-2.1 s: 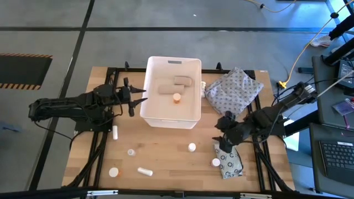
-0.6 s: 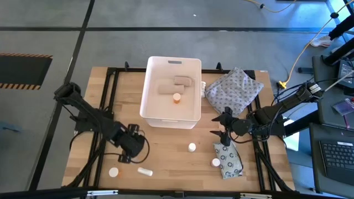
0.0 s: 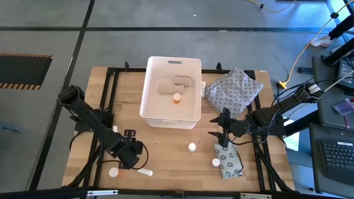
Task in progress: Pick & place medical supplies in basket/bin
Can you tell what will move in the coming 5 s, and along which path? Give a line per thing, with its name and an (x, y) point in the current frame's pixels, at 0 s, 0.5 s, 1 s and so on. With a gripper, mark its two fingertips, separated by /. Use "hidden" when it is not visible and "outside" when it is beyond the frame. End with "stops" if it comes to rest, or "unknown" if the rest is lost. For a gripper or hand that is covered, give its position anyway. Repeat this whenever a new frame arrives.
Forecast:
small translucent bottle: hidden hidden hidden hidden hidden hidden (149, 122) (165, 98) hidden hidden hidden
robot's left gripper: (135, 147)/(134, 154) (133, 147)/(132, 155) (133, 148)/(132, 155) (132, 149)/(132, 156) (133, 148)/(132, 154) (134, 147)/(133, 152) (150, 120)/(150, 126) (164, 95)/(164, 100) (168, 91)/(168, 95) (167, 94)/(168, 98) (167, 95)/(168, 99)

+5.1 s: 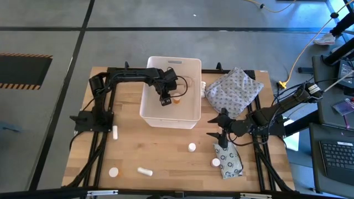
robot's left gripper: (167, 95)/(168, 99) (169, 90)/(170, 95) (170, 79)/(171, 85) (160, 82)/(161, 88) (155, 87)/(156, 93) (155, 87)/(156, 93) (155, 87)/(156, 93) (154, 88)/(155, 93) (152, 92)/(153, 97) stops
robot's right gripper: (206, 134)/(208, 123) (206, 133)/(208, 123) (207, 137)/(208, 127) (203, 142)/(204, 131) (190, 153)/(191, 142) (191, 154)/(192, 143) (192, 153)/(197, 144) (188, 148)/(197, 146) (187, 148)/(197, 148) (191, 150)/(201, 151) (189, 149)/(199, 149)

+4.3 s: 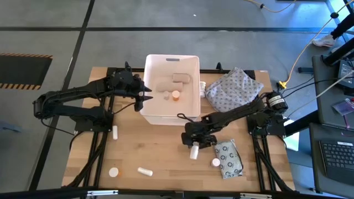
white pill bottle: (195, 151) (194, 151) (194, 151) (195, 152) (196, 153) (192, 153) (186, 152) (171, 122) (158, 91) hidden hidden
robot's left gripper: (152, 92)/(153, 97) (152, 92)/(153, 97) (152, 92)/(153, 97) (152, 92)/(153, 97) (152, 92)/(152, 97) (152, 92)/(153, 97) (152, 91)/(153, 96) (147, 84)/(147, 90) stops
robot's right gripper: (189, 149)/(199, 149) (191, 147)/(201, 148) (189, 152)/(199, 152) (190, 151)/(199, 151) (191, 151)/(198, 151) (190, 152)/(195, 150) (181, 155)/(182, 151) (169, 130)/(168, 123) (153, 91)/(153, 84) (150, 95)/(150, 90) (149, 98)/(149, 93)

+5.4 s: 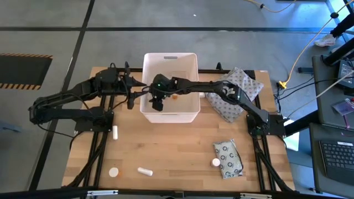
small translucent bottle: hidden hidden hidden hidden hidden (165, 93) (165, 93) (168, 100) (173, 108) stops
white pill bottle: hidden hidden hidden hidden hidden (155, 99) (155, 99) (159, 107) (164, 116) stops
white plastic bin: (170, 88) (170, 88) (170, 88) (170, 88) (170, 88) (170, 88) (170, 88) (176, 96) (183, 105) stops
robot's right gripper: (149, 102)/(150, 97) (150, 103)/(151, 99) (151, 103)/(152, 98) (151, 105)/(153, 97) (151, 101)/(155, 92) (155, 94)/(159, 84) (179, 105)/(182, 94) (197, 139)/(201, 127) (193, 138)/(197, 126) (195, 146)/(198, 131) (195, 161)/(199, 146)

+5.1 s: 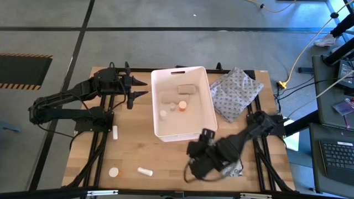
small translucent bottle: (173, 107) (171, 104) (170, 97) hidden (169, 91) stops
white pill bottle: (163, 115) (162, 111) (160, 102) (159, 94) stops
white plastic bin: (183, 104) (181, 100) (179, 92) (177, 86) stops
robot's right gripper: (193, 157)/(197, 143) (185, 135)/(188, 122) (180, 119)/(183, 107) (177, 106)/(180, 95) (175, 113)/(177, 99) (197, 149)/(205, 139) (206, 163)/(217, 157) (207, 163)/(219, 159) (208, 164)/(220, 161) (211, 164)/(218, 162) (201, 164)/(207, 161)

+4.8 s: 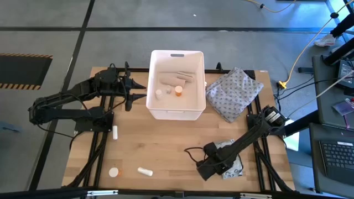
red bottle with white cap: hidden (180, 154) (176, 104) hidden hidden hidden hidden hidden (184, 92) stops
robot's left gripper: (146, 89)/(147, 94) (146, 89)/(147, 94) (147, 88)/(147, 94) (147, 88)/(147, 94) (146, 87)/(147, 93) (146, 87)/(147, 93) (146, 89)/(146, 94) (146, 88)/(146, 94) (147, 92)/(147, 99) (148, 104)/(145, 112) (150, 119)/(146, 126)
robot's right gripper: (211, 165)/(217, 162) (183, 154)/(187, 149) (176, 102)/(180, 95) (183, 83)/(185, 78) (186, 90)/(188, 85) (185, 92)/(186, 87) (185, 93)/(186, 87) (187, 92)/(189, 85) (184, 84)/(187, 76) (192, 104)/(194, 94) (205, 132)/(203, 123)

